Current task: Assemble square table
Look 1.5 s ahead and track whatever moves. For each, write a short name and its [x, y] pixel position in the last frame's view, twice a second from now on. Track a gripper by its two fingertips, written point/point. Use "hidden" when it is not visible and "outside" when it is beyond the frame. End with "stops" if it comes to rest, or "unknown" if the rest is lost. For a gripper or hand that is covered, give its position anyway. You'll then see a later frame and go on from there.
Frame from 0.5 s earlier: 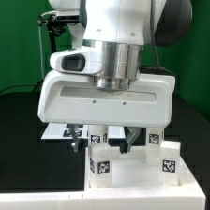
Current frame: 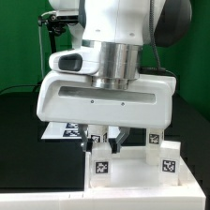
white table leg with tags: [101, 165] [100, 165] [95, 163] [93, 162]
white square tabletop with attached legs: [135, 167] [135, 167] [129, 166] [127, 165]
gripper: [92, 150]/[110, 151] [91, 149]/[108, 153] [88, 146]/[103, 153] [81, 140]/[103, 151]

